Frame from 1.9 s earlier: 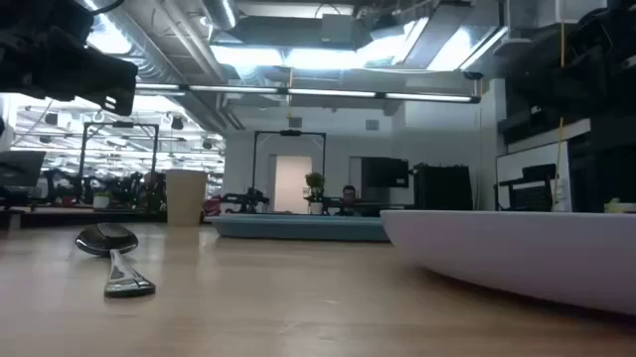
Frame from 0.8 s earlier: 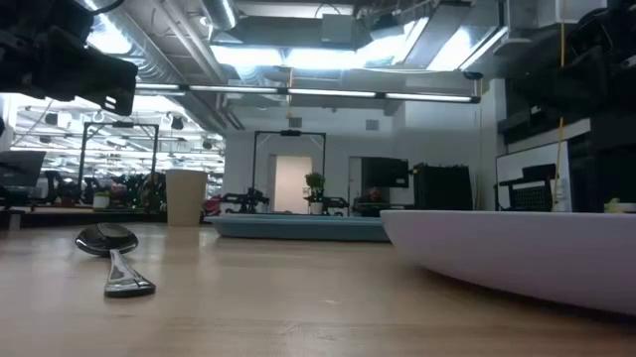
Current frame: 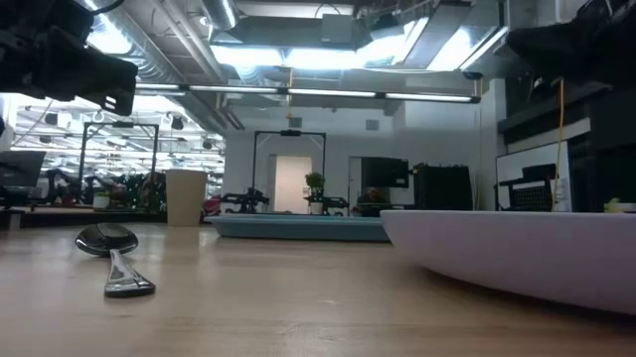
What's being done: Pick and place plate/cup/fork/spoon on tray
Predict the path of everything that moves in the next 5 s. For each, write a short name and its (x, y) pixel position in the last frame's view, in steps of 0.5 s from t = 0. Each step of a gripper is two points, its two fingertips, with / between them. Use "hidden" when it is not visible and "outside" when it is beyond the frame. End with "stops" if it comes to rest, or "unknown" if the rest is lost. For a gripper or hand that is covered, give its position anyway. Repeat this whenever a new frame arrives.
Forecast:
robot's left gripper: (132, 68)/(132, 68) (132, 66)/(132, 66) (142, 4)/(142, 4) (161, 39)/(161, 39) (172, 80)/(172, 80) (165, 112)/(165, 112) (205, 62)/(205, 62) (204, 149)/(204, 149) (214, 103)/(214, 103) (201, 121)/(201, 121) (215, 118)/(215, 118)

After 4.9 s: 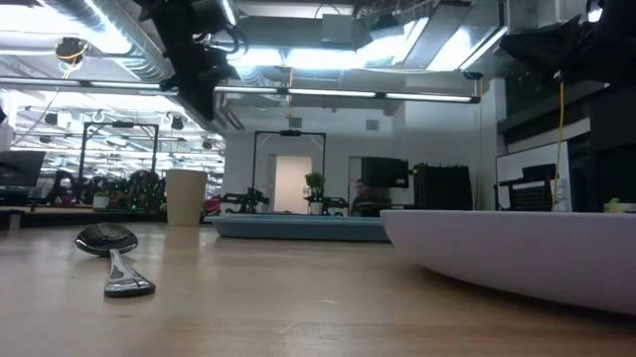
beige cup: (186, 197) (186, 197) (186, 197) (186, 197) (186, 197) (186, 197) (185, 197) (192, 194) (233, 175) (274, 157) (277, 191)
robot's left gripper: (212, 119)/(212, 119) (205, 119)/(209, 120) (195, 123)/(200, 125) (199, 158)/(204, 158) (198, 165)/(203, 165) (203, 164)/(209, 164) (202, 166)/(207, 167) (189, 185)/(195, 186) (223, 183)/(223, 183) (285, 141)/(285, 141) (287, 178)/(287, 178)

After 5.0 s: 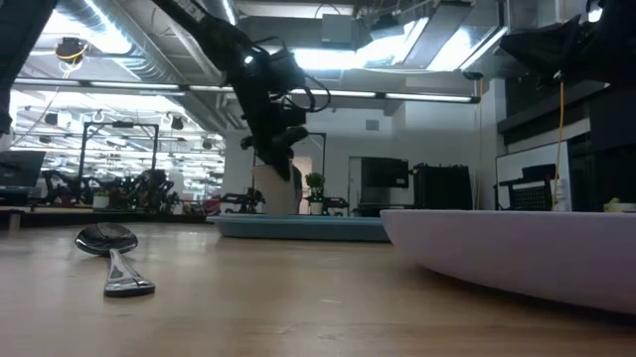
robot's left gripper: (287, 178)/(287, 178) (285, 174)/(288, 176) (294, 154)/(297, 155) (220, 120)/(221, 120) (188, 109)/(186, 107) (54, 111)/(55, 107) (51, 96)/(54, 89) (84, 82)/(83, 73) (90, 85)/(89, 77) (103, 91)/(104, 84) (114, 95)/(116, 89)
robot's right gripper: (502, 42)/(501, 43) (502, 42)/(501, 44) (502, 43)/(501, 45) (502, 43)/(501, 45) (501, 46)/(500, 48) (501, 45)/(500, 47) (511, 22)/(509, 25) (521, 4)/(519, 7) (508, 30)/(506, 33) (508, 30)/(506, 33) (514, 16)/(512, 19)

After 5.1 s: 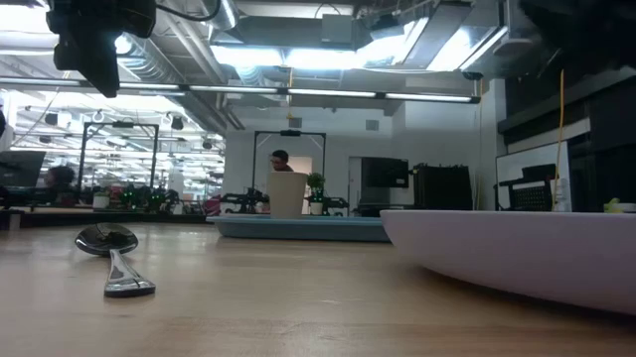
robot's left gripper: (116, 95)/(118, 90) (123, 97)/(125, 92) (124, 97)/(127, 92) (127, 97)/(129, 93) (128, 98)/(131, 93) stops
robot's right gripper: outside/(524, 0) outside outside (314, 79)/(314, 82) (442, 140)/(438, 144) (447, 157)/(443, 158) (415, 147)/(412, 148) (416, 141)/(412, 144) (405, 131)/(400, 134) (427, 155)/(404, 167) (469, 238)/(443, 237)

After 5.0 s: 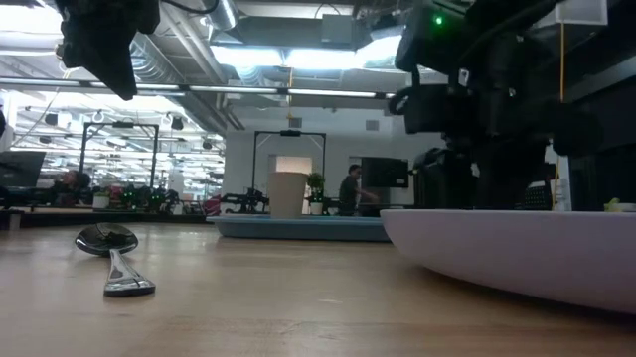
lavender plate: (566, 254) (566, 245) (552, 258) (459, 182) (382, 117) (370, 149) (380, 195) (379, 215) stops
robot's right gripper: (469, 238)/(443, 237) (475, 249)/(450, 247) (451, 238)/(449, 238) (376, 164)/(376, 164) (377, 53)/(377, 53) (400, 124)/(401, 124) (421, 181)/(424, 181) (426, 186)/(433, 186) (353, 125)/(357, 131) (345, 49)/(339, 60) (349, 54)/(343, 65)

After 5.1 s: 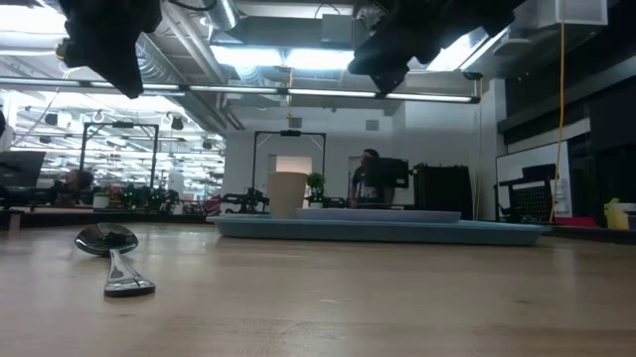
metal spoon: (116, 259) (116, 259) (116, 259) (116, 259) (116, 259) (146, 268) (153, 271) (155, 271) (219, 268) (469, 255) (550, 257)
fork with orange handle: hidden hidden hidden hidden hidden (74, 246) (83, 254) (96, 270) (155, 270) (406, 269) (497, 263)
robot's left gripper: (138, 96)/(142, 93) outside outside outside outside (106, 206)/(106, 206) (4, 235)/(4, 235) (186, 203)/(186, 203) (134, 259)/(134, 259) (281, 195)/(281, 195) (99, 124)/(99, 124)
robot's right gripper: (352, 57)/(346, 68) (357, 64)/(351, 75) (358, 75)/(353, 85) (376, 96)/(371, 106) (439, 142)/(434, 152) (440, 143)/(435, 152) (444, 145)/(439, 154) (449, 146)/(442, 155) (462, 152)/(455, 161) (466, 153)/(458, 162) (487, 149)/(476, 158)

